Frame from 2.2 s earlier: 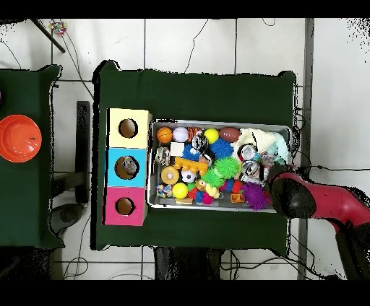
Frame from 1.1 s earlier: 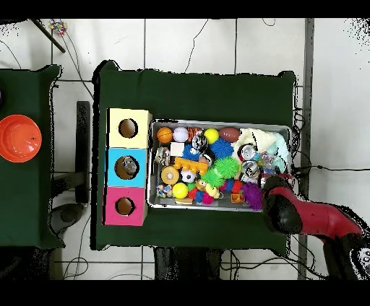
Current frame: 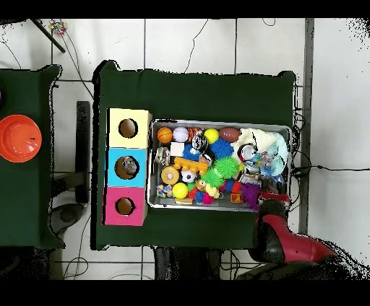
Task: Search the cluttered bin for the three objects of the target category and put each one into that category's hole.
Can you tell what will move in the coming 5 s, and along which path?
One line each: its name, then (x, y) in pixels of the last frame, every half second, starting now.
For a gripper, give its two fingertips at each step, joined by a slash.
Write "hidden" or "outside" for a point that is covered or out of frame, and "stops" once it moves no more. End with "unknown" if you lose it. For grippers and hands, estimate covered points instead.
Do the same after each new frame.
purple spiky ball: (251, 195) (252, 196) (248, 197) (241, 195) (246, 194) (248, 194) hidden hidden hidden (250, 195) (251, 196)
gripper: (269, 182)/(280, 183) (266, 190)/(277, 191) (262, 196)/(272, 197) (251, 190)/(262, 190) (242, 181)/(253, 181) (242, 180)/(252, 179) (239, 176)/(250, 175) (241, 183)/(252, 183) (247, 180)/(258, 181) (261, 166)/(272, 167) (271, 159)/(283, 160)

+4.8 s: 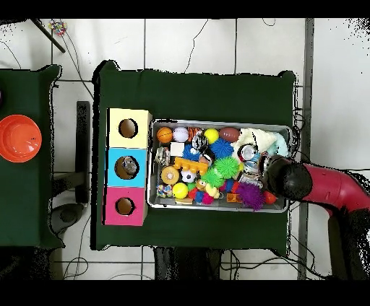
crumpled clear plastic bottle: (266, 165) (266, 165) (265, 165) (268, 167) (268, 168) (267, 171) (266, 173) (266, 173) (267, 177) stops
gripper: (268, 160)/(280, 161) (270, 159)/(281, 160) (265, 159)/(277, 160) (269, 162)/(280, 164) (271, 164)/(282, 166) (264, 164)/(274, 166) (260, 165)/(270, 167) (260, 165)/(270, 167) (259, 171)/(269, 173) (261, 174)/(271, 176) (262, 176)/(272, 178)

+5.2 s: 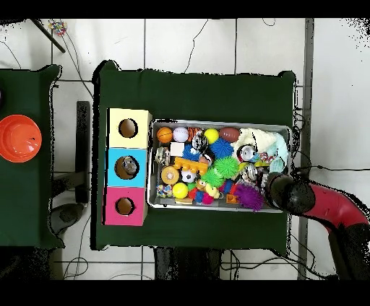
crumpled clear plastic bottle: (267, 180) (268, 181) (268, 182) (268, 184) (268, 184) (267, 185) (269, 186) (272, 185) (269, 179) (246, 168) (225, 163)
gripper: (262, 176)/(272, 178) (262, 177)/(273, 179) (262, 176)/(272, 179) (261, 179)/(271, 181) (262, 179)/(270, 181) (261, 180)/(269, 182) (271, 184)/(271, 184) (278, 186)/(278, 186) (276, 170)/(276, 170) (251, 162)/(251, 162) (217, 157)/(217, 157)

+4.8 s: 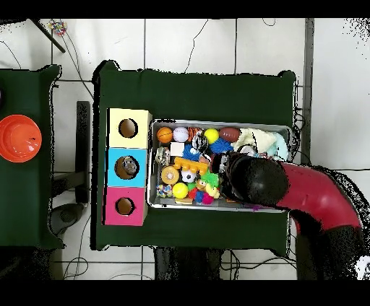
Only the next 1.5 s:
gripper: (229, 160)/(229, 160) (207, 151)/(207, 151) (198, 132)/(198, 132) (191, 117)/(191, 117)

